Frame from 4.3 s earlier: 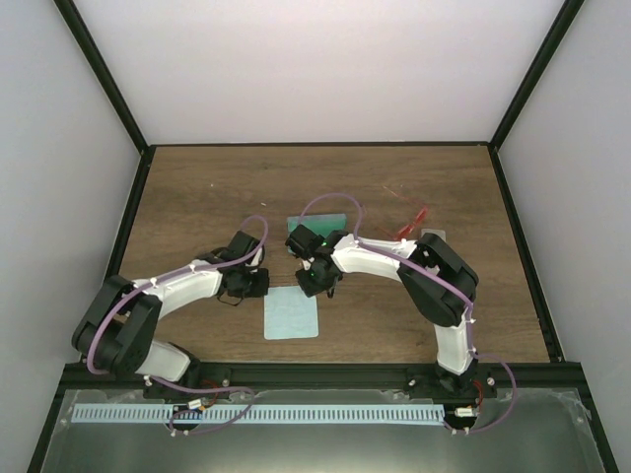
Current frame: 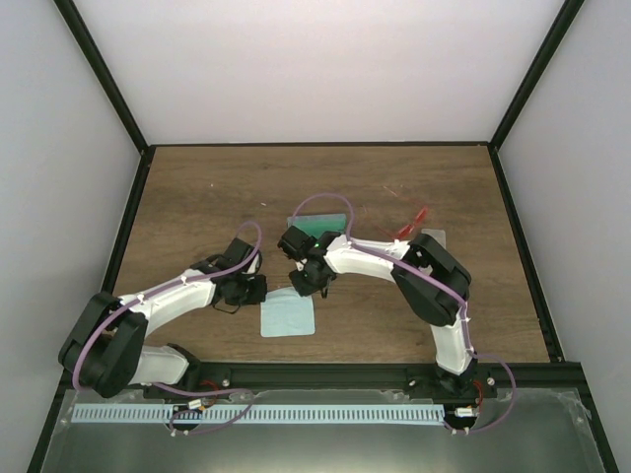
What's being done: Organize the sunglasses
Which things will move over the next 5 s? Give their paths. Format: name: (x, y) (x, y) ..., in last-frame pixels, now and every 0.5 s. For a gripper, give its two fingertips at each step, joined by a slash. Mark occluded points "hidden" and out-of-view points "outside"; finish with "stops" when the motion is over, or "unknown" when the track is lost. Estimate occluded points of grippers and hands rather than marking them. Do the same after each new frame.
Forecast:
left gripper: (264, 298)/(264, 291) (265, 296)/(265, 291) (265, 293)/(265, 289) (266, 289)/(266, 284) (265, 292)/(265, 287) (263, 297)/(263, 292) (264, 303)/(264, 298) (265, 309)/(265, 304) (266, 314)/(265, 309) (268, 309)/(267, 304) (272, 314)/(271, 308)
right gripper: (297, 290)/(305, 296) (296, 289)/(304, 295) (296, 290)/(304, 295) (298, 291)/(305, 297) (299, 295)/(305, 301) (300, 300)/(306, 305) (302, 304)/(308, 309) (303, 309)/(309, 313) stops

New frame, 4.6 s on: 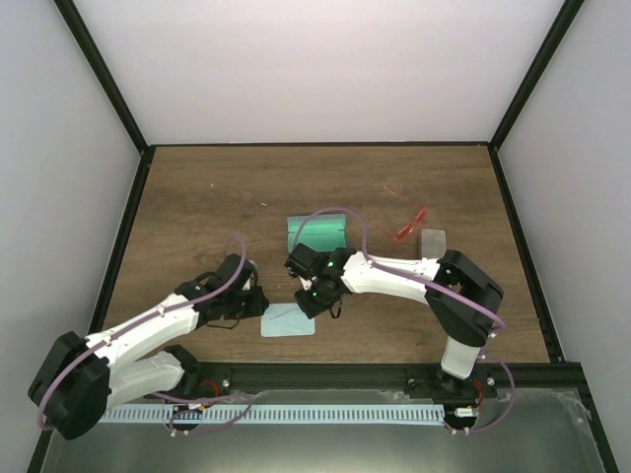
right gripper: (305, 313)/(311, 317) (303, 311)/(308, 315) (301, 308)/(306, 312) (300, 306)/(305, 309) (299, 303)/(304, 307) (298, 300)/(303, 304) (298, 297)/(303, 301) (297, 294)/(302, 298) stops

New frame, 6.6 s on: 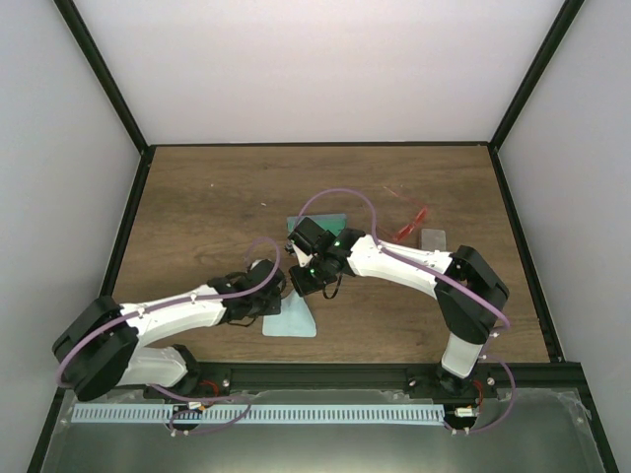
left gripper: (279, 309)/(279, 304) (280, 310)/(280, 304) (280, 310)/(280, 304) (282, 310)/(282, 304) (282, 308)/(282, 303) (281, 306)/(281, 301) (279, 309)/(279, 303) (276, 314)/(276, 309) (272, 320)/(273, 314) (270, 325)/(271, 318) (276, 323)/(277, 316)
right gripper: (296, 292)/(301, 296) (296, 291)/(301, 295) (297, 291)/(302, 295) (297, 291)/(302, 295) (300, 287)/(305, 291) (304, 281)/(309, 285) (306, 283)/(311, 287) (307, 290)/(312, 294) (308, 297)/(313, 301) (309, 303)/(314, 307) (311, 303)/(316, 308)

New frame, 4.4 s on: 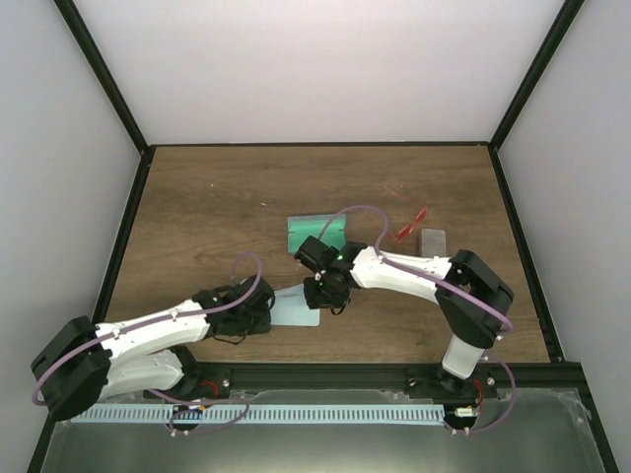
right gripper: (309, 303)/(314, 307) (311, 303)/(315, 307) (314, 304)/(319, 309) (311, 309)/(316, 314) (307, 315)/(312, 320) (303, 325)/(308, 330) (305, 326)/(310, 331) (304, 326)/(308, 331) (303, 325)/(308, 330) (302, 323)/(307, 328) (301, 320)/(306, 325)

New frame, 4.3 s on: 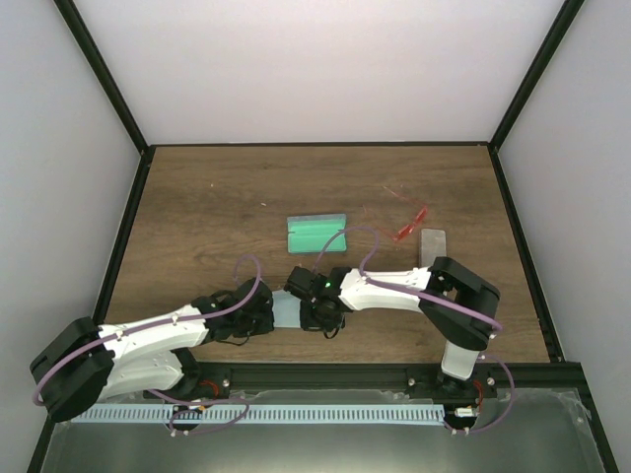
light blue cleaning cloth: (292, 309) (290, 309) (288, 308) (288, 309) (287, 310) (286, 310) stops
left gripper: (271, 326)/(272, 319) (270, 327)/(271, 320) (268, 328)/(269, 321) (267, 329)/(268, 322) (267, 330)/(268, 323) (266, 331)/(267, 324) (265, 331)/(266, 324) (266, 329)/(267, 322) (266, 329)/(267, 322) (260, 337)/(261, 330) (265, 330)/(266, 323)
right gripper: (303, 324)/(308, 329) (301, 321)/(306, 326) (300, 317)/(305, 322) (298, 321)/(303, 326) (296, 324)/(301, 329) (295, 328)/(299, 333) (294, 330)/(299, 335) (289, 326)/(294, 330) (288, 324)/(293, 328) (293, 330)/(298, 335) (292, 328)/(297, 333)

